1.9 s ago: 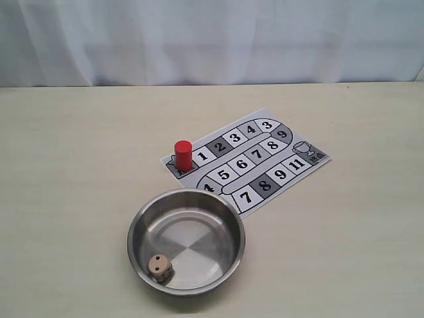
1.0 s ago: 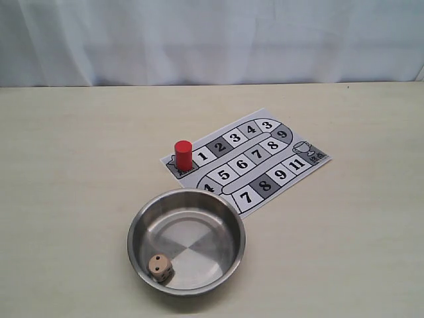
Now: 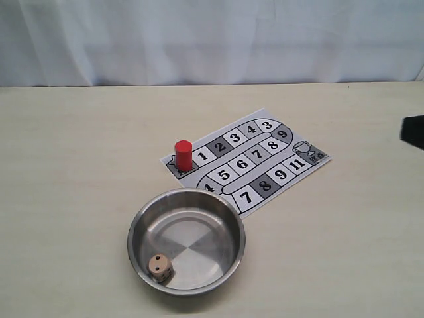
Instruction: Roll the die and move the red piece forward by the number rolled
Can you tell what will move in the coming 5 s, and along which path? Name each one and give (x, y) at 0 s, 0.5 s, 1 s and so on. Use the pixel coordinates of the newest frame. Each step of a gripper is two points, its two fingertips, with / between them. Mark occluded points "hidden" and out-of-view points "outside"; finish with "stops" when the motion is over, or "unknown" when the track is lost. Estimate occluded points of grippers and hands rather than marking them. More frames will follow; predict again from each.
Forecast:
robot's right gripper: (408, 126)/(423, 125) (284, 157)/(310, 134) (227, 177)/(246, 146) (172, 235)/(179, 195) (168, 241)/(163, 210) (172, 264)/(155, 224) (175, 274)/(158, 236) (172, 279)/(156, 241) (168, 281)/(154, 248) (160, 264)/(159, 261) (167, 280)/(153, 246)

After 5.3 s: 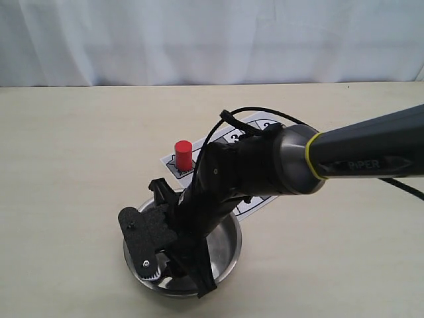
wooden die: hidden (155, 265) (156, 268) (150, 247) (142, 221) (189, 163) hidden hidden hidden (235, 163) (198, 180)
robot's right gripper: (165, 277)/(151, 241) (157, 282)/(145, 245) (161, 293)/(149, 256) (157, 278)/(150, 254) (142, 238)/(142, 213) (202, 172)/(210, 154) (341, 133)/(361, 133) (364, 131)/(384, 131) (347, 153)/(365, 151) (287, 148)/(314, 147) (275, 143)/(317, 141)

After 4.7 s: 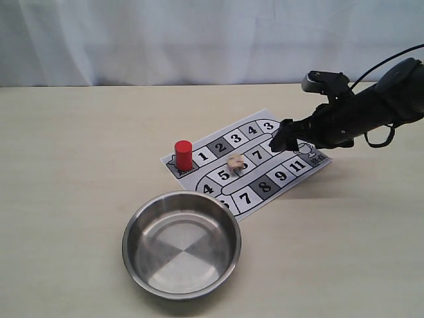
wooden die: (235, 163) (174, 191) (161, 189) (158, 192) stops
robot's right gripper: (274, 146)/(315, 145) (276, 142)/(318, 140) (276, 143)/(318, 140) (256, 149)/(258, 148) (183, 175)/(184, 173) (174, 188)/(176, 186) (174, 191)/(175, 190) (171, 192)/(173, 190) (170, 177)/(171, 175) (169, 133)/(196, 119) (167, 152)/(194, 138)

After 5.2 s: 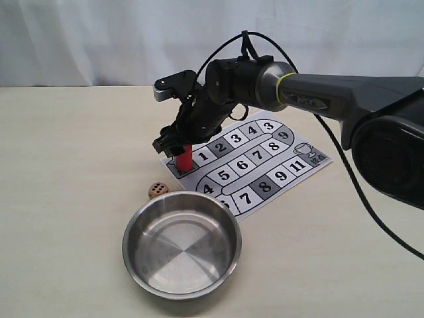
red cylindrical game piece: (184, 156) (185, 155) (185, 151) (199, 138) (209, 133) (218, 132) (227, 130) (235, 131) (245, 122) (254, 117) (259, 117)
robot's right gripper: (167, 152)/(194, 138) (170, 157)/(193, 146) (174, 154)/(190, 146) (184, 137)/(200, 129) (192, 143)/(209, 139) (201, 137)/(217, 130) (212, 139)/(229, 133) (227, 120)/(244, 115) (231, 125)/(247, 121) (246, 114)/(263, 111) (247, 114)/(263, 110)

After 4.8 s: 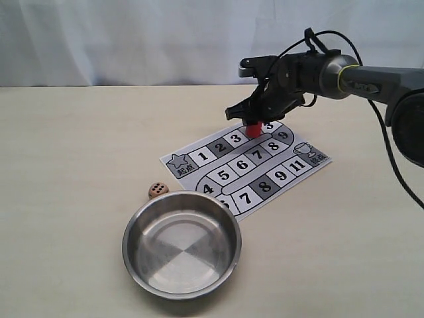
red cylindrical game piece: (254, 124) (268, 104) (274, 119) (278, 122) (281, 124) stops
robot's right gripper: (244, 121)/(261, 119) (259, 101)/(276, 98) (263, 116)/(280, 114) (270, 124)/(287, 121) (267, 125)/(290, 120) (294, 122)/(306, 120) (311, 176)/(313, 175) (354, 188)/(356, 188) (392, 159)/(395, 159) outside outside

